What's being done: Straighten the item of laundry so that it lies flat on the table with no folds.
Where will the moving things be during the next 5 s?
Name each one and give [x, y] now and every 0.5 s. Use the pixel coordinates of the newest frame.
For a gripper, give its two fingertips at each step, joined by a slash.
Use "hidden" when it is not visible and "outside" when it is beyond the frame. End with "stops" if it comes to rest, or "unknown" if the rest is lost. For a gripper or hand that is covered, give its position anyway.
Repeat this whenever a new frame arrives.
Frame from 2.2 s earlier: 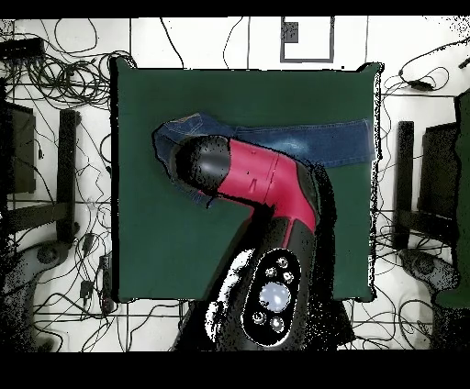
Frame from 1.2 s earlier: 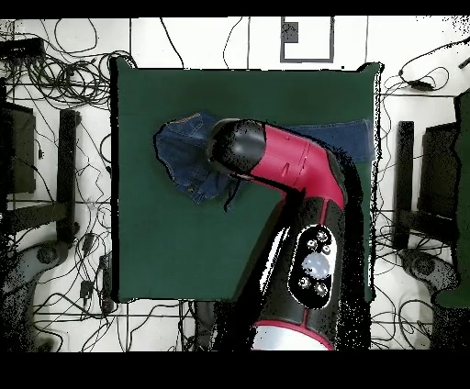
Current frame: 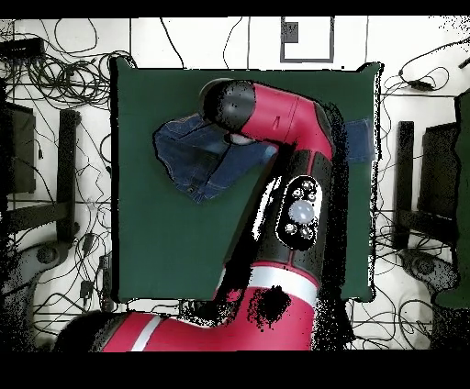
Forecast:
blue jeans: [245, 149] [245, 147] [244, 145] [244, 142] stops
gripper: [249, 120]/[249, 120] [247, 111]/[247, 111] [242, 106]/[242, 106] [237, 91]/[237, 91] [239, 71]/[239, 71] [242, 69]/[242, 69] [241, 69]/[243, 69] [234, 69]/[251, 64] stops

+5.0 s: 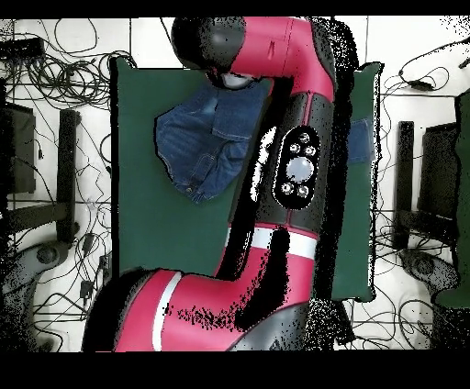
gripper: [235, 67]/[252, 62] [239, 68]/[257, 64] [242, 70]/[259, 66] [240, 79]/[257, 74] [237, 84]/[254, 81] [233, 86]/[250, 81] [233, 84]/[250, 80] [233, 84]/[250, 80] [230, 84]/[247, 80] stops

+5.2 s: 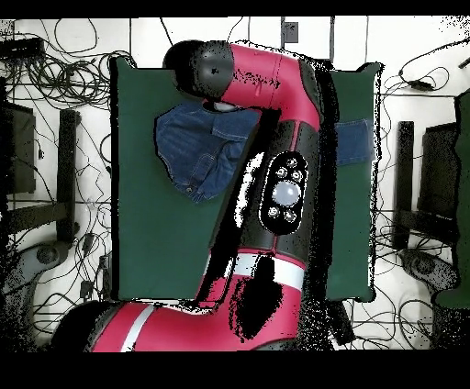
gripper: [227, 82]/[244, 78] [227, 81]/[244, 77] [227, 80]/[245, 76] [229, 81]/[246, 77] [225, 86]/[242, 82] [217, 92]/[234, 89] [213, 95]/[229, 91] [213, 93]/[229, 89] stops

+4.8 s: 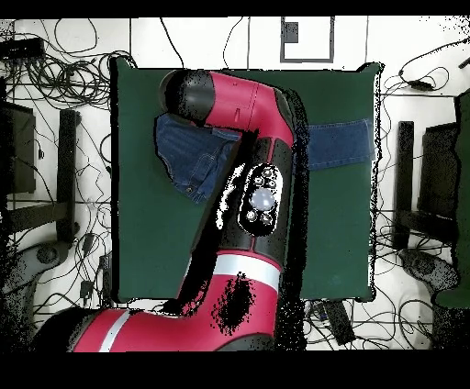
gripper: [213, 92]/[229, 89] [214, 90]/[230, 87] [215, 94]/[232, 92] [217, 103]/[233, 101] [220, 107]/[235, 106] [221, 108]/[237, 106] [222, 107]/[238, 106] [224, 111]/[239, 109] [224, 118]/[239, 117] [214, 116]/[229, 115] [207, 114]/[223, 113]

